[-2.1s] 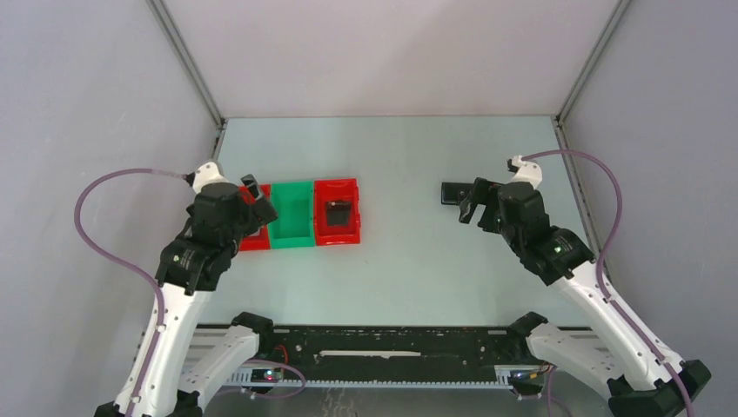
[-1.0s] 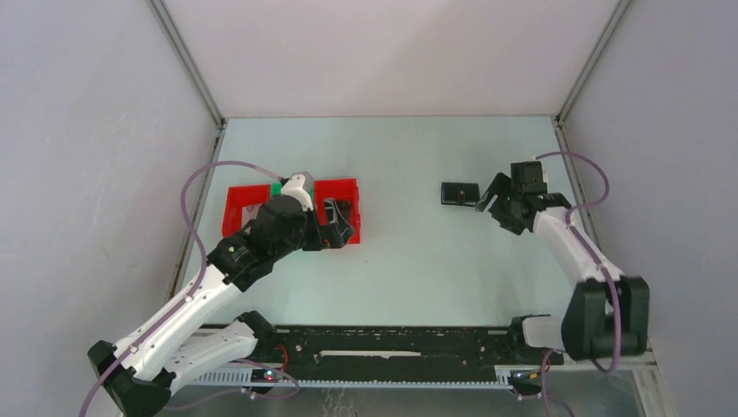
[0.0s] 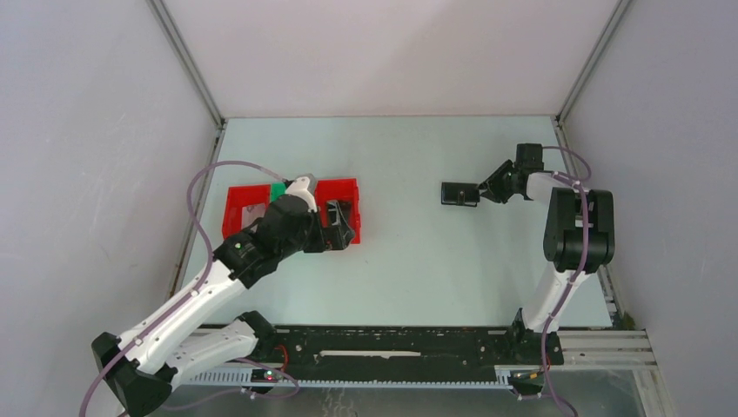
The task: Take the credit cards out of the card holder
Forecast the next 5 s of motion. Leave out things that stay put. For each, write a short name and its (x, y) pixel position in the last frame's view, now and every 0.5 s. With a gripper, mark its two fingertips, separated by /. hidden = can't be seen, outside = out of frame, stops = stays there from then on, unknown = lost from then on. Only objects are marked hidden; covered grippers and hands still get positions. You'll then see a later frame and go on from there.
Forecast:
black card holder: (460, 194) (459, 198) (460, 202) (460, 202) (460, 202) (462, 203) (462, 213) (448, 237) (444, 243) stops
robot's left gripper: (323, 235)/(353, 232) (316, 241)/(347, 238) (319, 236)/(351, 234) (326, 234)/(357, 233) (322, 234)/(353, 232) (323, 236)/(354, 234) (327, 236)/(358, 235) (336, 239)/(367, 239) (390, 219)/(418, 230) (440, 225)/(458, 240) (442, 228)/(454, 241)
robot's right gripper: (478, 188)/(482, 193) (474, 209)/(474, 209) (447, 242)/(458, 254) (463, 174)/(489, 184) (447, 194)/(474, 189) (452, 210)/(478, 205) (453, 219)/(474, 216) (424, 252)/(453, 257) (462, 244)/(478, 259) (484, 250)/(495, 270) (484, 251)/(495, 271)

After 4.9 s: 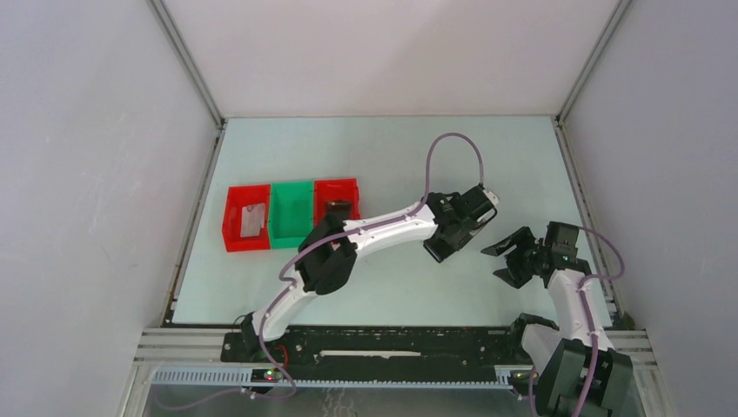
black card holder: (445, 243) (445, 243) (444, 243) (440, 245) (439, 251) (436, 257) (428, 257) stops
robot's left gripper: (444, 227)/(457, 240) (440, 231)/(449, 239) (443, 232)/(443, 232) (433, 239)/(433, 239) (435, 240)/(435, 240) (420, 243)/(420, 243) (393, 243)/(393, 243) (395, 256)/(395, 256) (398, 250)/(399, 250) (378, 214)/(393, 216) (394, 227)/(406, 227)
robot's right gripper: (484, 251)/(495, 271) (484, 253)/(494, 273) (482, 252)/(493, 271) (455, 247)/(468, 264) (454, 249)/(469, 264) (454, 248)/(470, 261) (444, 254)/(457, 263) (433, 252)/(445, 261) (416, 252)/(426, 260) (411, 245)/(420, 255) (405, 243)/(415, 251)

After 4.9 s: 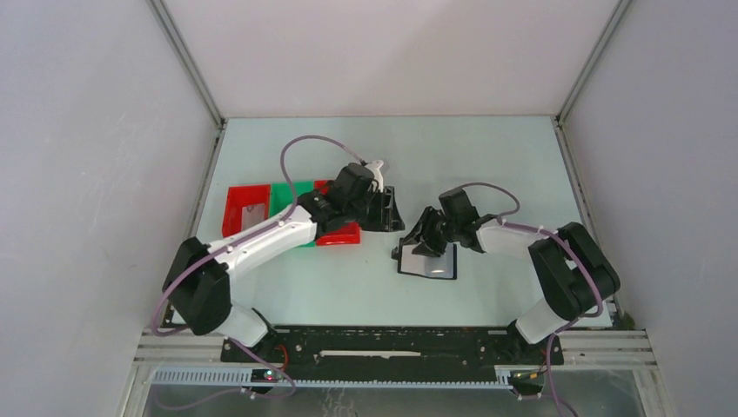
black card holder: (427, 259) (427, 258) (426, 259) (418, 258) (414, 258) stops
robot's left gripper: (391, 226)/(404, 226) (414, 236)/(426, 238) (416, 235)/(427, 236) (391, 242)/(402, 243) (383, 239)/(395, 240) (362, 219)/(375, 220) (387, 240)/(397, 241) (410, 252)/(419, 251) stops
robot's right gripper: (403, 243)/(413, 251) (444, 226)/(455, 235) (439, 250)/(451, 260) (430, 249)/(441, 258) (412, 246)/(422, 253) (384, 237)/(395, 244) (426, 232)/(437, 239) (434, 248)/(441, 253) (428, 251)/(434, 255) stops

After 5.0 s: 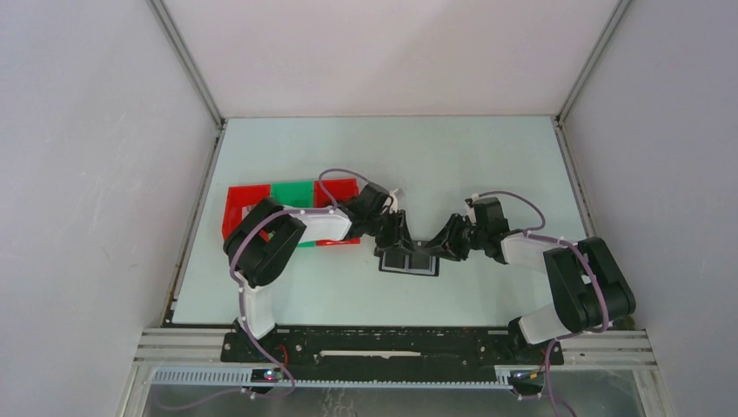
dark credit card: (420, 256) (419, 255) (417, 255) (415, 256) (414, 256) (409, 257) (400, 259) (410, 256) (414, 257) (413, 257) (407, 255)
robot's left gripper: (409, 252)/(416, 251) (410, 253)/(414, 252) (407, 254)/(413, 252) (406, 254)/(408, 253) (405, 254)/(405, 254) (398, 257)/(398, 257) (397, 259)/(397, 259) (404, 251)/(404, 251) (402, 257)/(405, 257) (403, 256)/(408, 256) (405, 254)/(411, 253)
robot's right gripper: (426, 247)/(431, 252) (426, 247)/(432, 252) (422, 247)/(427, 252) (420, 248)/(425, 252) (420, 248)/(425, 252) (420, 249)/(424, 253) (423, 248)/(427, 252) (439, 254)/(445, 258) (435, 256)/(442, 261) (428, 257)/(434, 262) (422, 253)/(428, 257)

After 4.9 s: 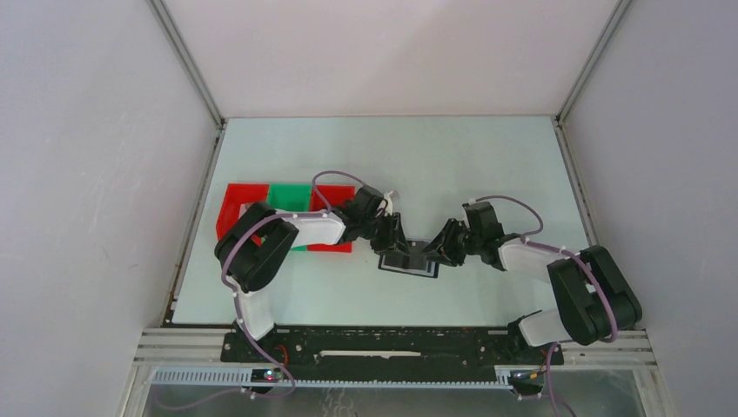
robot's left gripper: (405, 254)/(411, 253) (403, 252)/(409, 251) (400, 250)/(406, 249) (400, 251)/(406, 249) (398, 251)/(407, 249) (395, 251)/(404, 249) (397, 251)/(406, 249) (399, 252)/(407, 250) (399, 254)/(408, 252) (398, 255)/(407, 253) (390, 256)/(400, 255)
robot's right gripper: (422, 253)/(427, 257) (425, 250)/(431, 255) (419, 252)/(426, 257) (418, 253)/(424, 257) (413, 252)/(419, 256) (415, 250)/(420, 255) (416, 252)/(422, 256) (415, 251)/(421, 256) (424, 249)/(428, 254) (437, 258)/(443, 263) (431, 260)/(438, 265)

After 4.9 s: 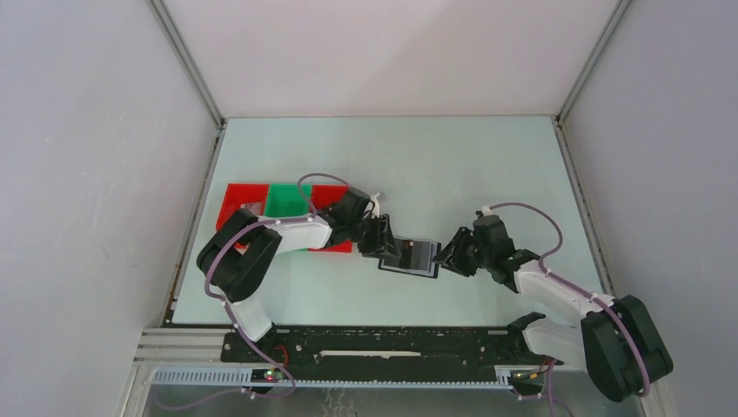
robot's left gripper: (391, 256)/(400, 255) (389, 255)/(399, 254) (389, 255)/(399, 254) (391, 255)/(401, 253) (396, 255)/(406, 253) (402, 252)/(414, 250) stops
robot's right gripper: (434, 260)/(442, 265) (424, 264)/(431, 268) (418, 256)/(426, 260) (419, 260)/(426, 265) (419, 259)/(426, 264) (422, 259)/(427, 265) (422, 258)/(427, 264) (428, 263)/(434, 269) (434, 255)/(444, 263) (429, 249)/(440, 259) (428, 250)/(434, 260)

